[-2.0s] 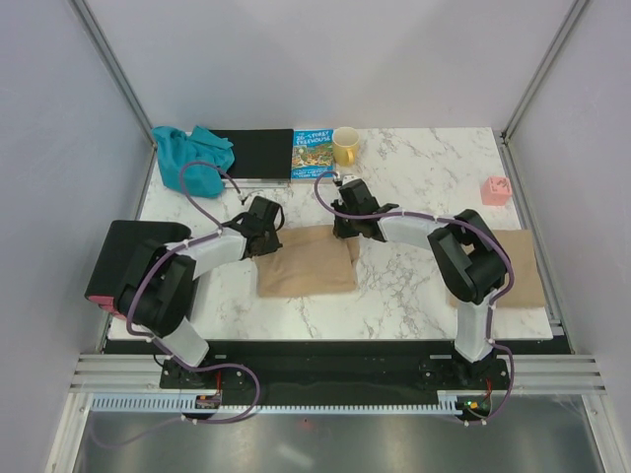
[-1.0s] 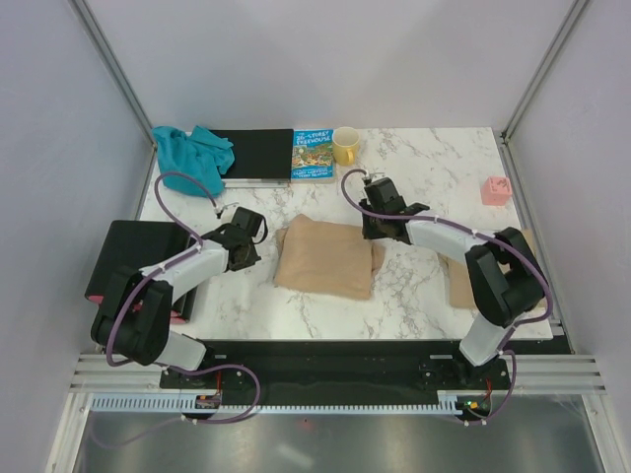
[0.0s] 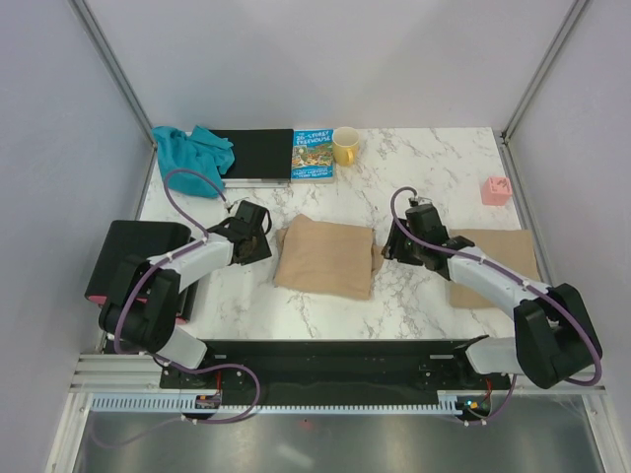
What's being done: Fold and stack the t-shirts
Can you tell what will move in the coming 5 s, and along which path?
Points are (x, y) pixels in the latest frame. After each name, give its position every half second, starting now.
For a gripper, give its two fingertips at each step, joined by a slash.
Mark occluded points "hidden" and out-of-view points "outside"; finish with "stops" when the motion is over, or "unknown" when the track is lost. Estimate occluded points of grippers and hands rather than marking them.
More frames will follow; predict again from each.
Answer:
robot's left gripper: (256, 257)/(266, 254) (257, 254)/(269, 250) (258, 254)/(269, 250) (258, 257)/(269, 253) (260, 257)/(269, 254) (262, 256)/(272, 253) (268, 254)/(282, 250) (264, 250)/(280, 246) (273, 260)/(288, 255) (278, 256)/(292, 251) (281, 255)/(295, 250)
robot's right gripper: (383, 252)/(398, 255) (373, 258)/(385, 264) (368, 263)/(378, 268) (371, 266)/(382, 272) (366, 269)/(373, 276) (366, 265)/(376, 271) (364, 263)/(376, 269) (364, 263)/(376, 269) (363, 262)/(375, 268) (361, 261)/(373, 266) (355, 259)/(366, 263)

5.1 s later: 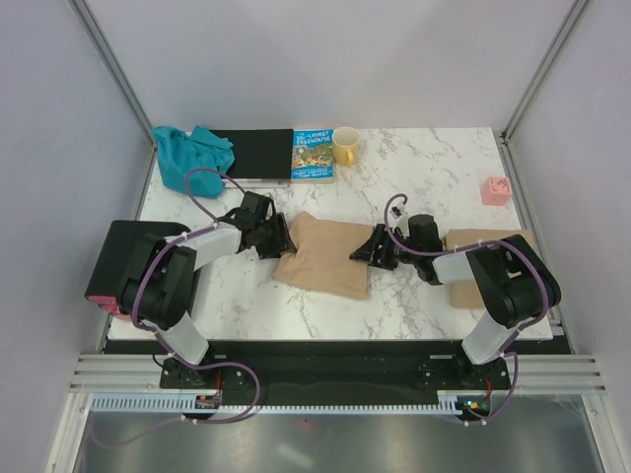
folded tan t-shirt: (325, 256) (327, 254) (327, 253) (328, 254) (334, 257) (357, 255) (380, 253) (404, 254) (430, 259) (456, 263) (470, 264)
robot's left gripper: (282, 255)/(295, 250) (291, 254)/(298, 251) (293, 255)/(297, 253) (295, 255)/(298, 254) (288, 259)/(298, 256) (271, 263)/(282, 259) (270, 263)/(282, 259) (273, 263)/(283, 259) (277, 262)/(287, 259) (280, 265)/(290, 262) (282, 265)/(291, 263)
robot's right gripper: (351, 258)/(362, 262) (348, 260)/(354, 261) (339, 258)/(347, 261) (338, 263)/(338, 263) (351, 263)/(351, 263) (368, 261)/(368, 261) (389, 253)/(389, 253) (419, 250)/(419, 250) (453, 254)/(453, 254) (479, 259)/(479, 259) (491, 271)/(491, 271)

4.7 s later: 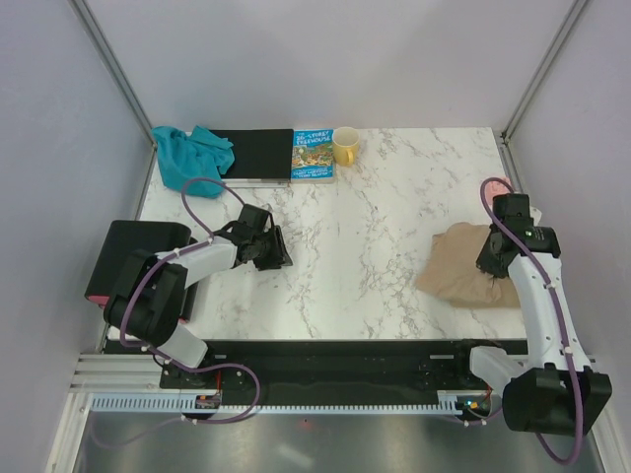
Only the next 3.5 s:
folded tan t-shirt: (466, 264) (474, 263) (475, 266) (474, 270) (476, 274) (480, 278) stops
robot's right gripper: (487, 271)/(487, 271) (499, 271)/(499, 271) (497, 276)/(497, 276) (491, 270)/(505, 283) (514, 253)/(529, 270) (506, 239)/(518, 253) (449, 210)/(458, 216) (359, 232)/(370, 232)

